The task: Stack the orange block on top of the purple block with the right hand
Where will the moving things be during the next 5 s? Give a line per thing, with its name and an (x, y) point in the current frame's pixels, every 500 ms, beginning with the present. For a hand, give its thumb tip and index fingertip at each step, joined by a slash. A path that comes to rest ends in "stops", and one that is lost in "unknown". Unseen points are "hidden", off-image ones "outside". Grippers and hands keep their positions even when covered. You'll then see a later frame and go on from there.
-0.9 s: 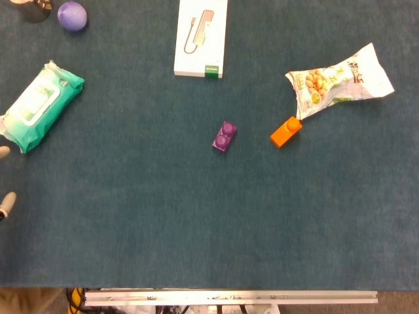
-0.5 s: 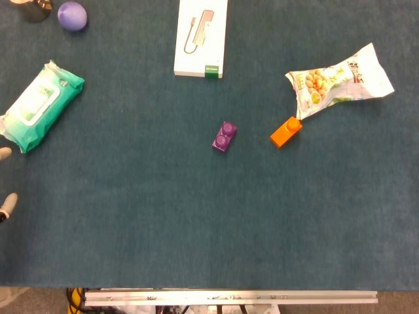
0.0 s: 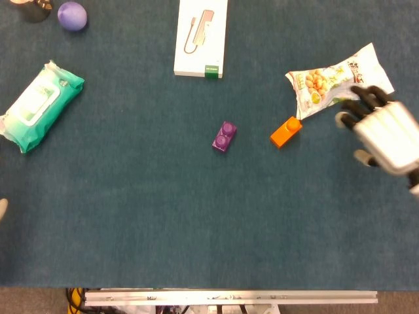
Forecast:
orange block: (286, 132) (286, 132) (286, 132) (285, 132) (272, 130) (247, 130) (228, 127) (221, 128) (220, 129) stops
right robot hand: (357, 154)/(339, 121) (314, 139)/(291, 107) (305, 138)/(282, 110) (296, 135)/(277, 114) (280, 133)/(264, 115) (257, 133)/(239, 115) (239, 129)/(218, 113) (232, 128)/(209, 114) (231, 129)/(207, 117) (231, 129)/(207, 118) (230, 130)/(207, 121)

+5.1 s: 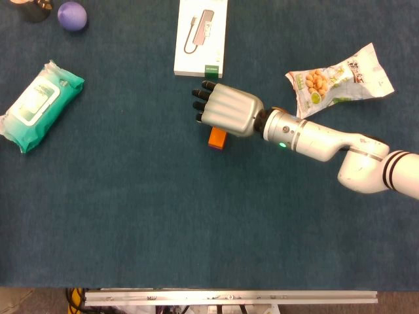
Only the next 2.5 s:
right robot hand: (230, 130)/(207, 121) (230, 132)/(206, 122) (231, 132)/(207, 123) (236, 135)/(199, 120) (264, 126)/(222, 99) (355, 127)/(332, 94)

